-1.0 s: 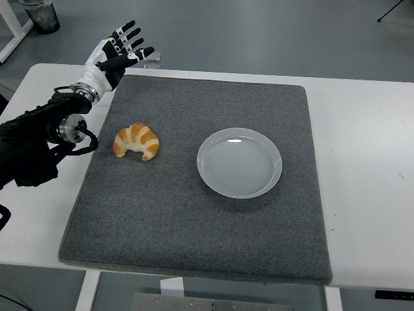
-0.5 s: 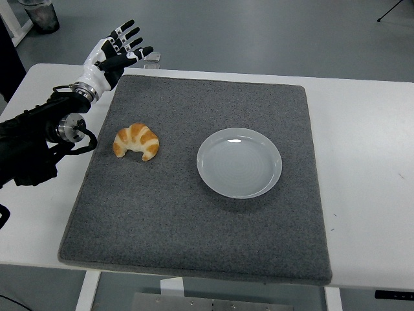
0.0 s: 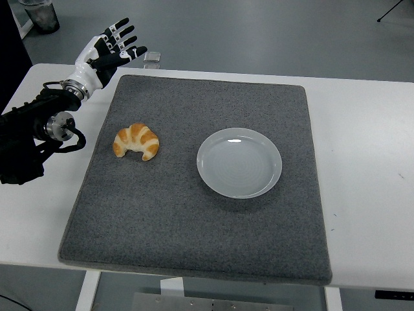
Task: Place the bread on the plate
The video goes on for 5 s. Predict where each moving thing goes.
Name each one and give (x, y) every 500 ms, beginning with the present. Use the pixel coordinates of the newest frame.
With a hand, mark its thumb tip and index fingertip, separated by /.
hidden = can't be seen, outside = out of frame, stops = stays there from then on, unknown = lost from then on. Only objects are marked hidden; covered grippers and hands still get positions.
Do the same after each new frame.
croissant: (136, 141) (136, 141) (136, 141) (136, 141) (136, 141) (136, 141) (137, 141) (138, 140) (140, 131) (150, 85) (172, 60)
black and white robot hand: (146, 49)/(128, 19) (157, 82)/(153, 38) (139, 128)/(154, 81) (126, 137)/(148, 94) (135, 145)/(160, 104) (135, 155)/(162, 117) (135, 154)/(161, 125) (139, 151)/(159, 133) (140, 141)/(159, 127) (150, 96)/(169, 79) (172, 72)/(194, 53)

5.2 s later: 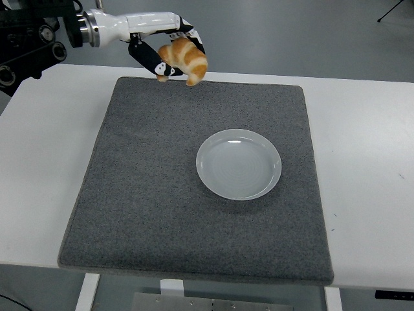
croissant: (183, 60) (229, 94) (240, 134) (242, 157) (238, 160) stops
black and white robot hand: (182, 73)/(205, 54) (227, 105)/(251, 87) (239, 144)/(262, 130) (241, 167)/(263, 154) (237, 169)/(259, 157) (235, 167)/(260, 151) (241, 158)/(274, 127) (249, 122)/(279, 71) (226, 56)/(224, 4) (177, 33)/(159, 0) (136, 27)/(109, 6)

